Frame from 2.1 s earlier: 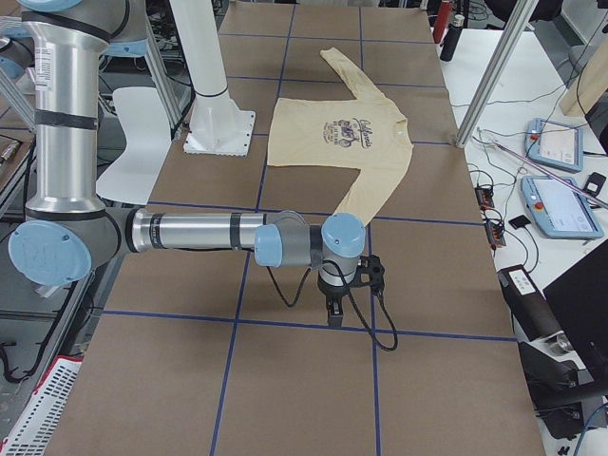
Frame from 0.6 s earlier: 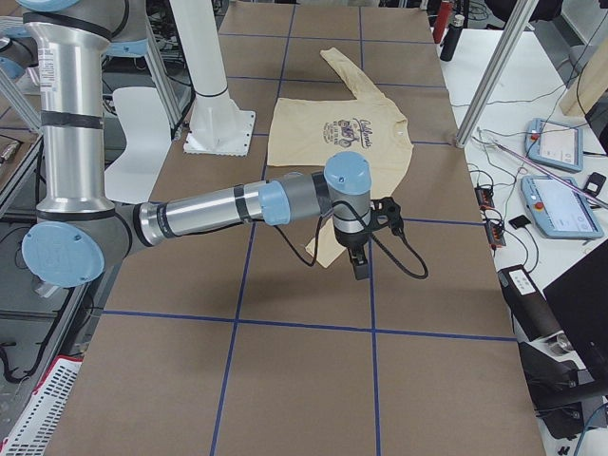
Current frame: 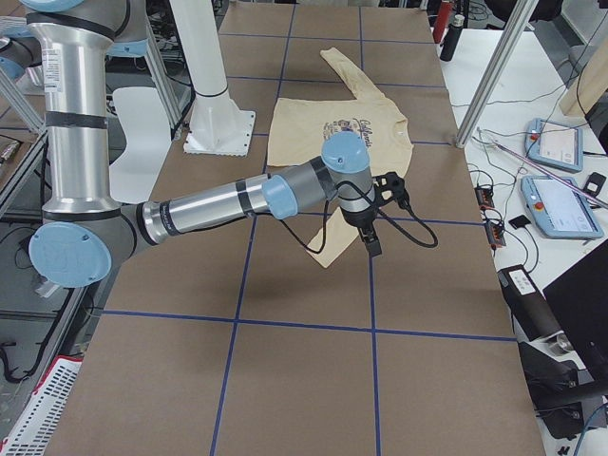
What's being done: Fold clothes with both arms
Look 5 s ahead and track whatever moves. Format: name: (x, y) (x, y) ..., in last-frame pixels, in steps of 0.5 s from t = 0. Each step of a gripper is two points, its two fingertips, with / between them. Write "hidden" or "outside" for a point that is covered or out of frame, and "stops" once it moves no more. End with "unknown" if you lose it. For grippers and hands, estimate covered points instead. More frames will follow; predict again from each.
pale yellow long-sleeve shirt: (348, 141) (348, 141) (348, 141) (348, 141) (348, 141) (348, 141) (348, 140) (348, 139) (347, 136) (346, 132) (345, 128)
robot's right gripper: (361, 224)/(374, 252) (351, 209)/(357, 235) (335, 234)/(337, 259) (332, 248)/(333, 270) (326, 253)/(328, 270) (324, 256)/(325, 270) (325, 261)/(325, 262) (330, 235)/(330, 235) (350, 164)/(350, 164) (364, 105)/(364, 105) (370, 71)/(371, 72)

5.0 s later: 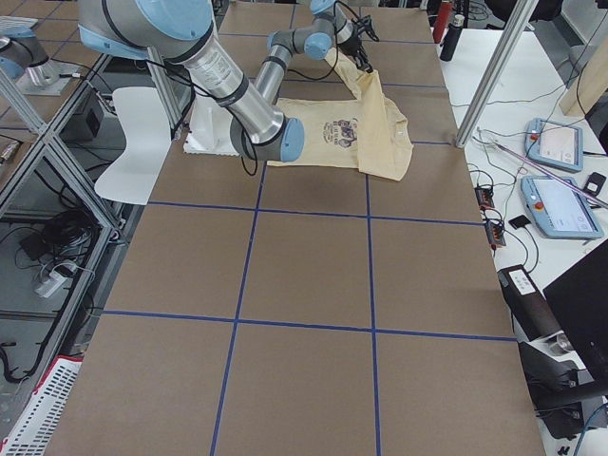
robot's left gripper: outside outside outside outside outside (351, 7)/(343, 16) (340, 20)/(332, 29) (334, 40)/(326, 48) (329, 48)/(322, 56) stops
robot's right gripper: (370, 72)/(370, 72) (369, 63)/(369, 63) (367, 56)/(366, 61) (368, 39)/(366, 53) (368, 60)/(366, 74) (363, 103)/(367, 119) (355, 149)/(364, 168) (348, 180)/(358, 202) stops

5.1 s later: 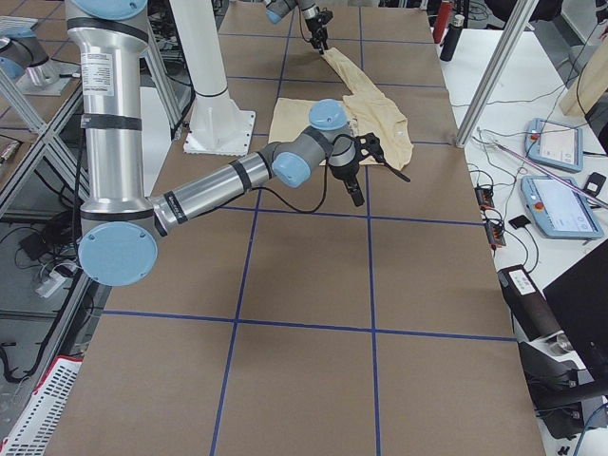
robot's left gripper: (326, 51)/(322, 56) (325, 53)/(323, 55) (325, 53)/(325, 53) (352, 60)/(352, 60) (377, 67)/(377, 67) (388, 73)/(388, 73) (388, 106)/(388, 106) (373, 137)/(373, 137) (375, 135)/(374, 142) (361, 98)/(352, 109) (334, 71)/(328, 80)
robot's right gripper: (349, 182)/(359, 204) (350, 182)/(360, 205) (350, 182)/(360, 204) (350, 181)/(360, 204) (351, 181)/(361, 204) (351, 180)/(361, 203) (352, 180)/(362, 202) (352, 179)/(362, 202) (354, 175)/(363, 198) (352, 141)/(356, 163) (314, 122)/(313, 140)

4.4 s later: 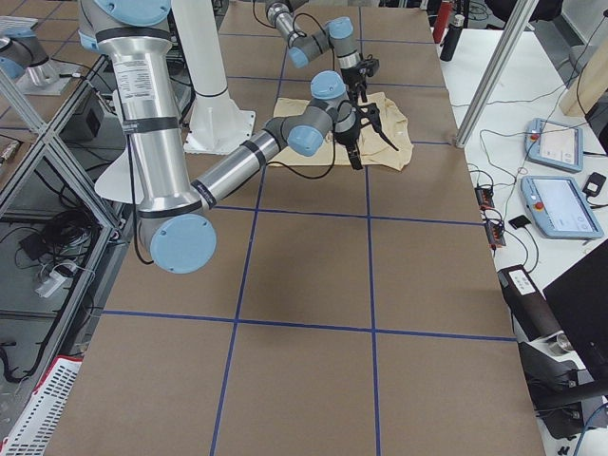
robot's left gripper: (365, 105)/(357, 116) (338, 72)/(331, 81) (309, 80)/(304, 88) (291, 92)/(288, 100) (282, 100)/(280, 106) stops
robot's right gripper: (355, 147)/(360, 169) (320, 122)/(320, 141) (290, 127)/(289, 145) (287, 132)/(285, 149) (287, 132)/(285, 149) (286, 131)/(285, 148) (286, 131)/(285, 148) (286, 131)/(285, 148) (286, 132)/(285, 148) (286, 137)/(285, 154) (284, 146)/(283, 162)

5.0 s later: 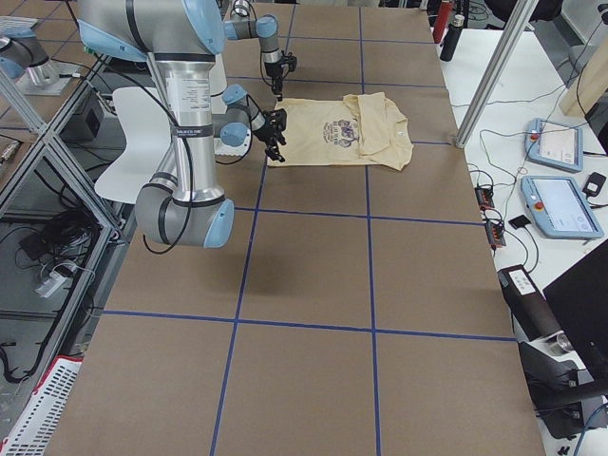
pale yellow long-sleeve shirt: (342, 132) (342, 132) (342, 132) (342, 132) (342, 132) (342, 132) (342, 132) (342, 132) (334, 130) (324, 127) (315, 124)
robot's left gripper: (281, 102)/(280, 102) (280, 102)/(280, 102) (280, 102)/(280, 102) (280, 102)/(280, 102) (280, 102)/(280, 102) (280, 102)/(280, 102) (280, 102)/(280, 102) (280, 102)/(279, 102) (278, 94)/(278, 94) (262, 63)/(262, 63) (266, 70)/(266, 70)
robot's right gripper: (284, 146)/(283, 162) (277, 159)/(277, 166) (274, 162)/(273, 168) (269, 161)/(268, 167) (266, 162)/(265, 168) (267, 164)/(266, 168) (269, 162)/(268, 166) (270, 163)/(270, 164) (274, 153)/(274, 153) (253, 120)/(253, 120) (260, 119)/(260, 120)

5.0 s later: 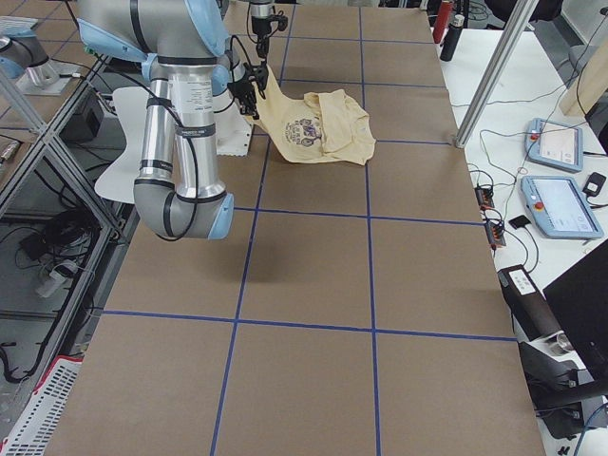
pale yellow long-sleeve shirt: (314, 124) (322, 124) (330, 124) (336, 125) (337, 126) stops
robot's left gripper: (265, 69)/(265, 69) (303, 80)/(303, 80) (324, 68)/(324, 69) (334, 71)/(334, 72) (350, 86)/(350, 87) (355, 90)/(355, 91) (358, 89)/(358, 89) (362, 82)/(361, 88) (355, 74)/(350, 84) (328, 86)/(325, 93) (314, 98)/(312, 103)
robot's right gripper: (258, 119)/(258, 119) (308, 126)/(308, 126) (330, 116)/(330, 117) (343, 120)/(343, 120) (360, 136)/(360, 137) (364, 144)/(364, 145) (367, 146)/(367, 146) (369, 143)/(368, 150) (368, 136)/(369, 153) (363, 141)/(365, 159) (362, 141)/(364, 159)

